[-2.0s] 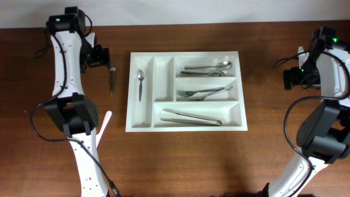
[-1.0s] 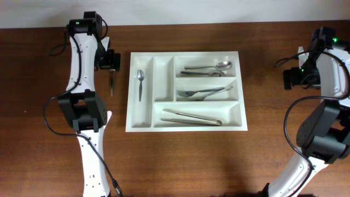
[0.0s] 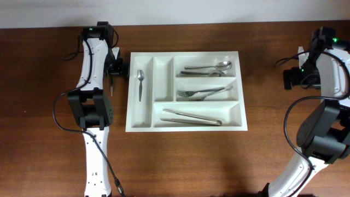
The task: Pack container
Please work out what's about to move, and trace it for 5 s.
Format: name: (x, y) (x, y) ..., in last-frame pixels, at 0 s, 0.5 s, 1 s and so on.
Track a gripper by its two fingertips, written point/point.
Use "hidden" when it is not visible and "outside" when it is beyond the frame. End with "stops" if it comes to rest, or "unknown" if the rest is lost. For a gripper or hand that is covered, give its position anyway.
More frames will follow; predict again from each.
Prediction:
small metal teaspoon: (112, 80) (112, 80) (112, 80) (113, 80) (113, 80) (114, 78) (114, 75) (125, 71) (133, 78) (138, 85) (142, 90)
robot's left gripper: (105, 80)/(127, 79) (102, 80)/(124, 79) (104, 80)/(124, 79) (106, 80)/(122, 79) (113, 79)/(116, 79) (115, 82)/(115, 82) (114, 79)/(114, 79) (130, 65)/(130, 65) (137, 73)/(137, 73) (143, 85)/(144, 85) (140, 82)/(149, 82)

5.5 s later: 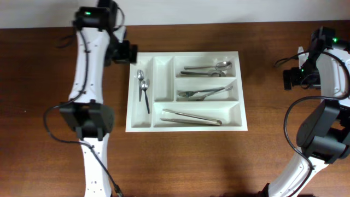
robot's left gripper: (109, 65)/(135, 63) (81, 75)/(111, 72) (73, 123)/(99, 115) (79, 110)/(104, 113) (88, 117)/(109, 125) (94, 121)/(115, 127) (93, 119)/(115, 124) (94, 118)/(116, 123) (94, 121)/(113, 125) (91, 123)/(113, 128) (88, 124)/(110, 129)

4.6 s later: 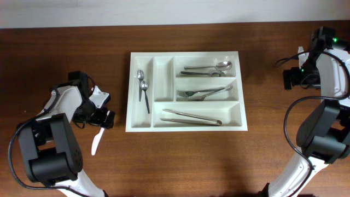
pale pink plastic knife: (101, 132) (101, 132) (100, 132) (94, 131) (96, 129) (99, 119) (101, 93) (135, 69) (151, 66) (157, 71) (163, 78)
robot's left gripper: (90, 123)/(112, 128) (87, 124)/(110, 129) (86, 126)/(109, 131) (96, 130)/(98, 130) (96, 130)/(98, 130) (101, 118)/(103, 118) (92, 84)/(94, 84) (133, 57)/(135, 56) (155, 62)/(157, 62) (157, 68)/(159, 68) (162, 72)/(164, 72)

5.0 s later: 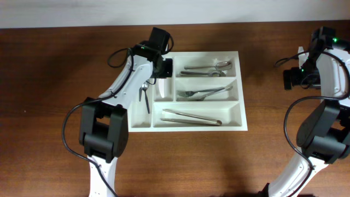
robot's left gripper: (162, 72)/(164, 72) (159, 72)/(169, 72) (151, 58)/(176, 60) (87, 41)/(121, 41) (41, 78)/(87, 74) (68, 138)/(107, 142) (84, 141)/(119, 144) (100, 114)/(131, 124) (94, 120)/(124, 128) (97, 121)/(127, 128) (96, 122)/(125, 127)

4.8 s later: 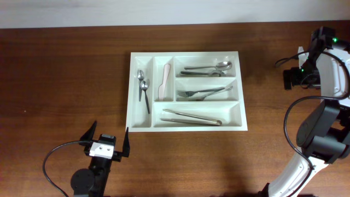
robot's right gripper: (288, 89)/(316, 88) (288, 89)/(316, 88) (288, 89)/(316, 88) (288, 89)/(316, 88) (297, 57)/(329, 56) (259, 51)/(298, 40) (247, 105)/(284, 92) (250, 115)/(285, 107) (250, 116)/(286, 110) (243, 119)/(274, 112) (240, 124)/(269, 117)

